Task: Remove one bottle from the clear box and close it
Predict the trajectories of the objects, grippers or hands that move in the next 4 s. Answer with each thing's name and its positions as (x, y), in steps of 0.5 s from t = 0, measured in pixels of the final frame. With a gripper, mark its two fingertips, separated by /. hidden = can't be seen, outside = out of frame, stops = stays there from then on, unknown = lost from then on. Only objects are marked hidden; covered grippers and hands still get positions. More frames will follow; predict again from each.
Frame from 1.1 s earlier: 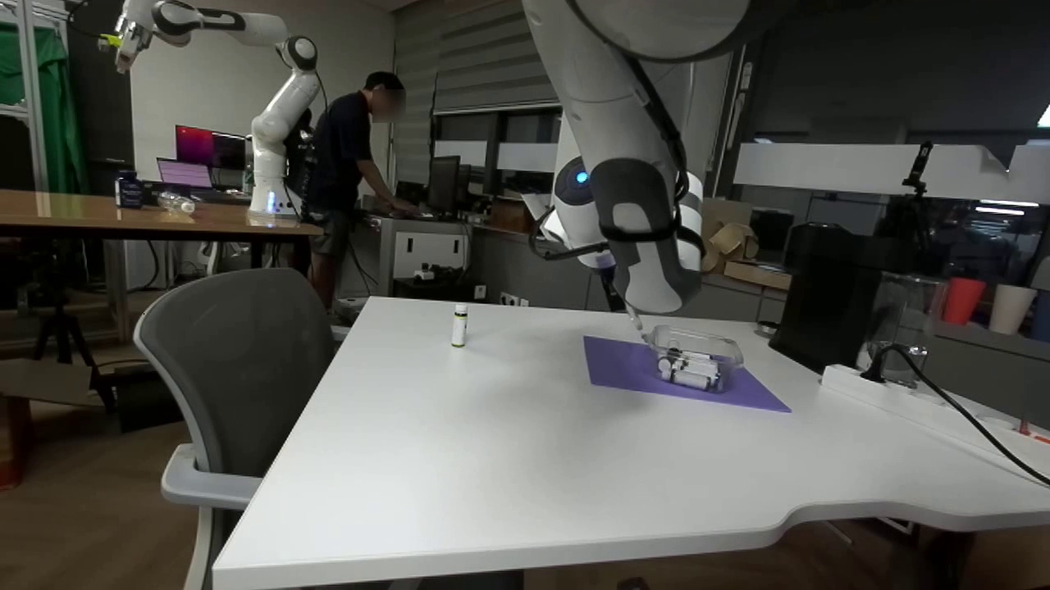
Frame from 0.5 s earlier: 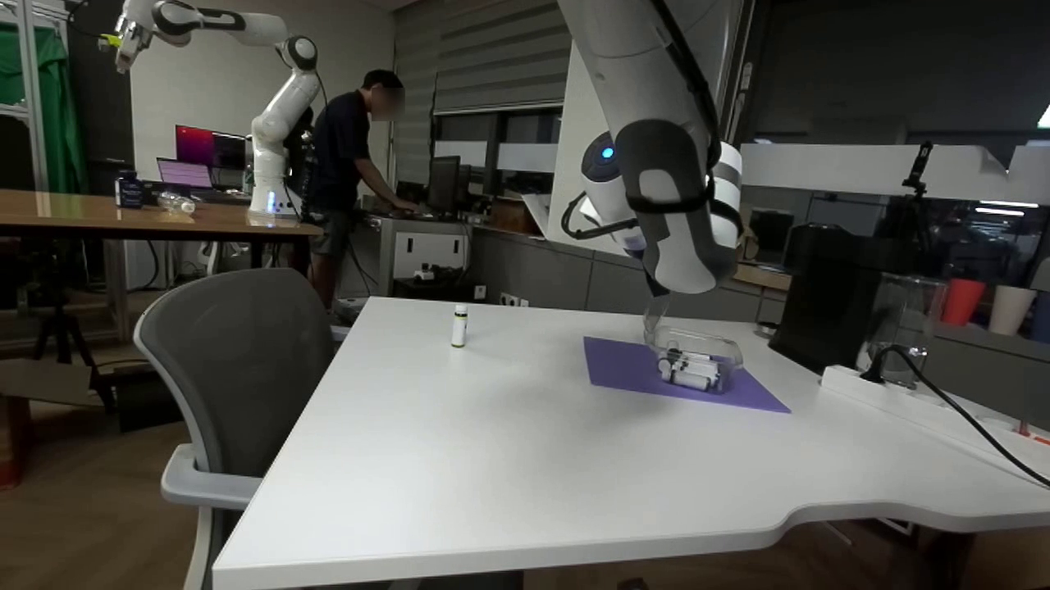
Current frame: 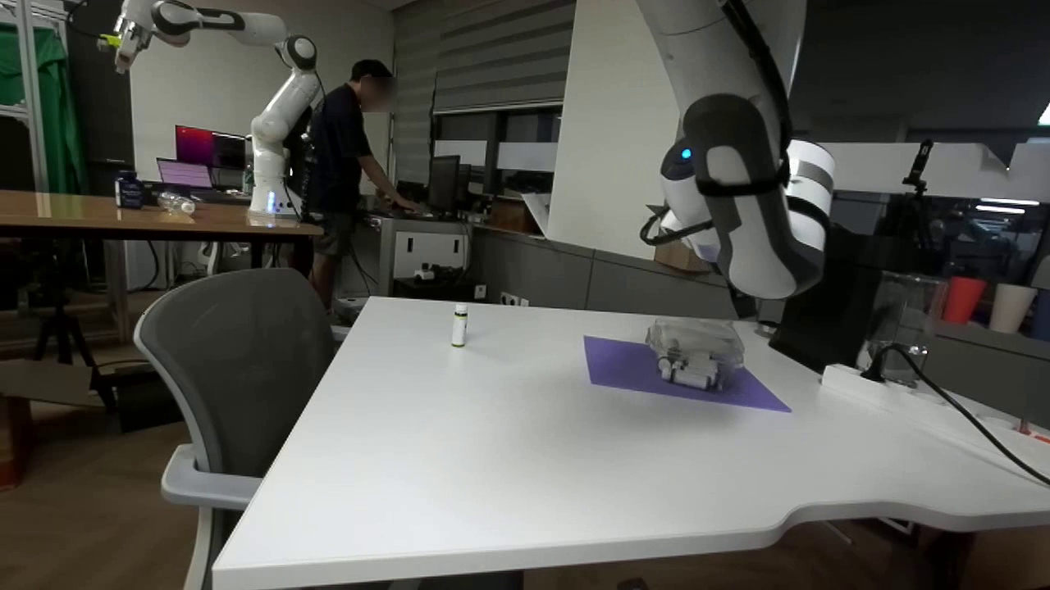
gripper: (735, 267)/(746, 310) (796, 274)/(804, 312) (765, 265)/(768, 296) (705, 259)/(703, 276) (717, 303)/(714, 314) (705, 334)/(703, 342) (692, 340)/(692, 344) (683, 338)/(684, 340) (670, 272)/(673, 276)

